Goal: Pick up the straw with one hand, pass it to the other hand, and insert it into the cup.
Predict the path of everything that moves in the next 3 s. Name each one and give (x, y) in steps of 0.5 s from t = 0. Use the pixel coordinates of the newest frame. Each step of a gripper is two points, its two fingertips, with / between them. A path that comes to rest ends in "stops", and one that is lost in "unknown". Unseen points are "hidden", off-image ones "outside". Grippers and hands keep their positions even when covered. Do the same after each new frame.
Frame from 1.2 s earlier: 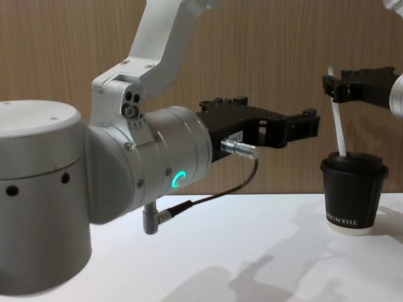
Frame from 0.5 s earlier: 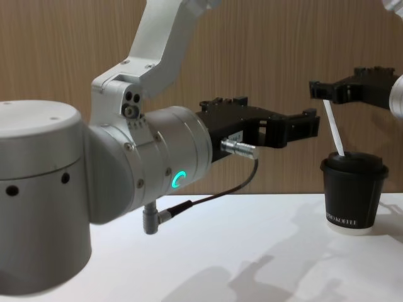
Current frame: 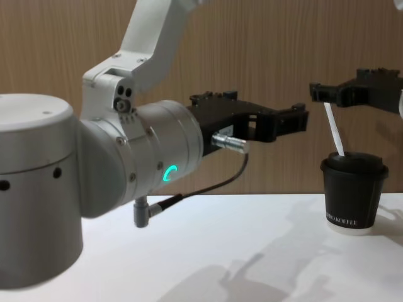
left gripper: (304, 118)/(233, 100) (292, 118)/(224, 101) (280, 118)/(215, 102) (274, 121)/(212, 104) (270, 124)/(210, 108) stops
right gripper: (312, 92)/(360, 77) (309, 100)/(356, 84) (306, 107)/(353, 91) (296, 115)/(341, 98) (283, 122)/(328, 104) (277, 125)/(321, 108) (276, 126)/(320, 108)

